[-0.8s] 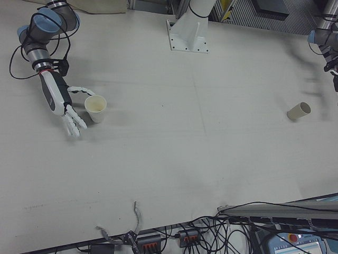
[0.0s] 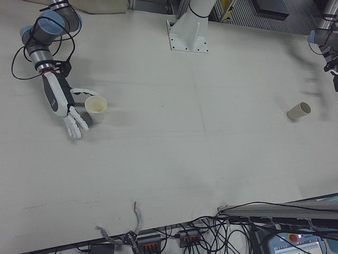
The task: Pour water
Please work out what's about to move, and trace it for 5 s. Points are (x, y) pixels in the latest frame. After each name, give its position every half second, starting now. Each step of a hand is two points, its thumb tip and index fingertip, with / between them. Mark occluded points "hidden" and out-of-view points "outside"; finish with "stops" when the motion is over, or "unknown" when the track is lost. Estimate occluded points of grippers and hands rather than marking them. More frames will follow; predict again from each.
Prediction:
white plastic cup: (96, 108) (102, 102) (107, 96) (112, 90) (112, 87) (112, 84) (111, 82) (110, 81) (109, 80) (107, 80) (103, 80)
left robot hand: (98, 95)/(88, 129) (103, 89)/(100, 120) (108, 84)/(112, 111) (112, 79)/(122, 102) (111, 76)/(122, 99) (110, 73)/(122, 95) (109, 71)/(121, 93) (108, 69)/(120, 92) (107, 68)/(119, 90) (105, 68)/(117, 90) (101, 67)/(113, 90)
right robot hand: outside outside outside outside outside (301, 92)/(312, 125) (300, 93)/(310, 125) (298, 93)/(308, 126) (296, 94)/(306, 127) (293, 94)/(302, 125) (292, 95)/(298, 112)

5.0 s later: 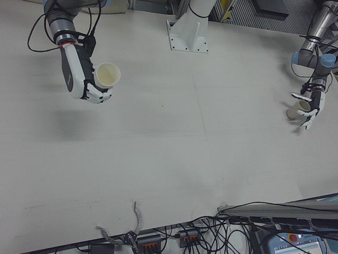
white plastic cup: (103, 80) (99, 78) (101, 67) (113, 38) (125, 9) hidden hidden hidden hidden hidden (169, 40)
tall beige cup: (298, 110) (299, 109) (294, 108) (280, 106) (265, 104) (248, 96) (234, 87) (224, 80) (234, 83) (245, 87) (256, 91)
left robot hand: (100, 67)/(112, 90) (96, 66)/(108, 89) (98, 56)/(111, 78) (112, 31)/(127, 49) (125, 5)/(143, 20) (172, 0)/(194, 5) (212, 19)/(235, 24) (242, 50)/(264, 63) (220, 43)/(240, 62) (196, 35)/(215, 61) (172, 27)/(190, 60)
right robot hand: (292, 95)/(297, 111) (293, 99)/(298, 111) (288, 101)/(293, 110) (274, 98)/(277, 108) (259, 96)/(262, 106) (241, 87)/(243, 97) (228, 78)/(229, 89) (218, 70)/(218, 81) (228, 74)/(229, 85) (239, 77)/(240, 88) (250, 81)/(251, 92)

